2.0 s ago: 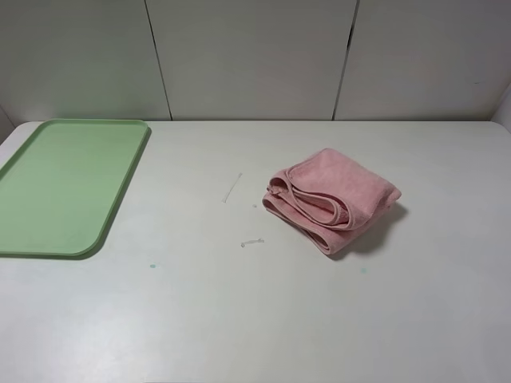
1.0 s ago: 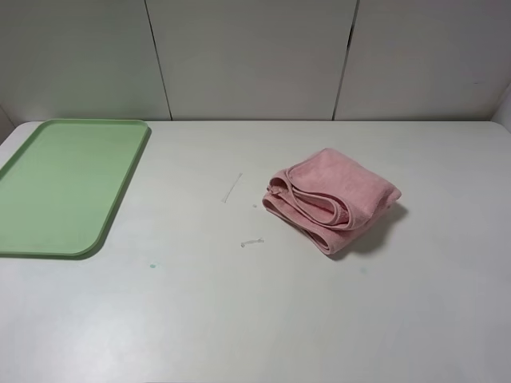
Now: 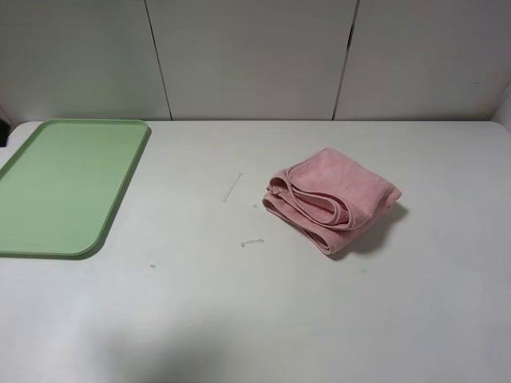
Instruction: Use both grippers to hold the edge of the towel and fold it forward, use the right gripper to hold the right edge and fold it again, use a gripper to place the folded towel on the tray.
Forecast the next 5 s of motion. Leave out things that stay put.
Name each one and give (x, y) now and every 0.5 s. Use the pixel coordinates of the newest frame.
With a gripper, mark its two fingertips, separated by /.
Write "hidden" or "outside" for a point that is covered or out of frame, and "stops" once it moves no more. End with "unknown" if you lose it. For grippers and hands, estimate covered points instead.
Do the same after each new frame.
pink towel: (331, 199) (331, 199) (331, 199) (331, 199) (331, 200) (332, 200) (336, 200) (337, 200) (315, 202) (275, 190) (218, 181)
left gripper: outside (108, 133)/(178, 141) (198, 142)/(260, 154) (259, 153)/(316, 166) (272, 177)/(326, 190) (273, 195)/(325, 210) (290, 202)/(317, 209) (299, 204)/(313, 208) (280, 197)/(292, 201) (246, 172)/(258, 175) (191, 160)/(203, 163)

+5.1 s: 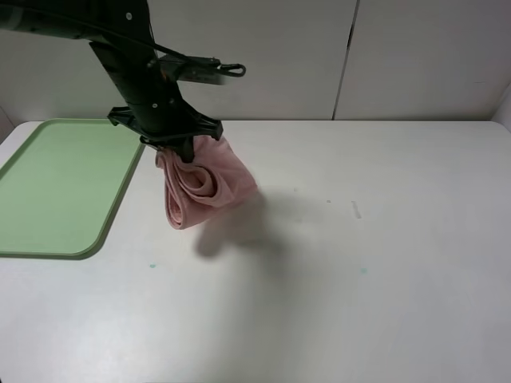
pink towel: (204, 180) (151, 170) (110, 162) (87, 169) (69, 177) (62, 184) stops
left gripper: (176, 159)/(188, 162) (123, 152)/(135, 155) (80, 147)/(92, 150) (52, 162)/(64, 166) (25, 173)/(52, 176) (2, 170)/(68, 174) (0, 165)/(51, 172) (0, 164)/(17, 171) outside outside outside

